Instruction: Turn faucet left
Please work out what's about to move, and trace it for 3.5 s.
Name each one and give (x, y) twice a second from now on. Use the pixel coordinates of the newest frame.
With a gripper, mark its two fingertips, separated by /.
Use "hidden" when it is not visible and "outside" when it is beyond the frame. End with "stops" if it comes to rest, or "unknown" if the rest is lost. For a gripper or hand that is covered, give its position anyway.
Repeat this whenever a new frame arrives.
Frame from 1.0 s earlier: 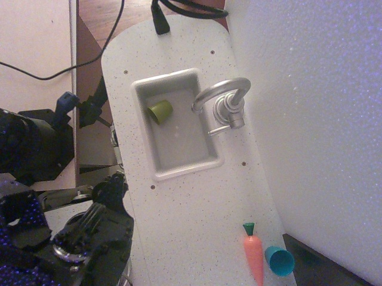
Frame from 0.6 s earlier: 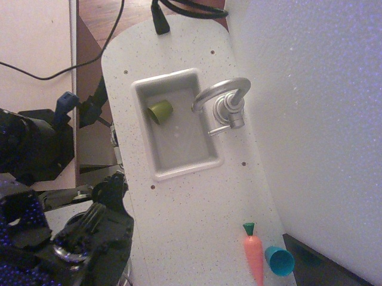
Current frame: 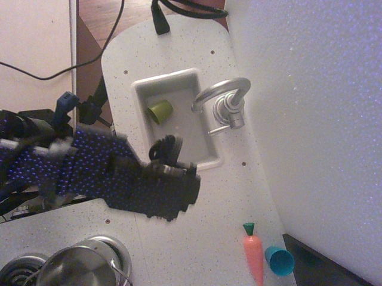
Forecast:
silver faucet spout: (226, 91) (226, 91) (226, 91) (226, 90) (227, 85) (228, 81) (230, 76) (233, 71)
black robot gripper: (180, 139)/(172, 136) (173, 160)/(166, 158) (190, 153)/(181, 152) (200, 148)/(192, 148) (183, 151)/(183, 152) (175, 150)/(181, 152) (204, 134)/(210, 134) (219, 126)/(226, 125)

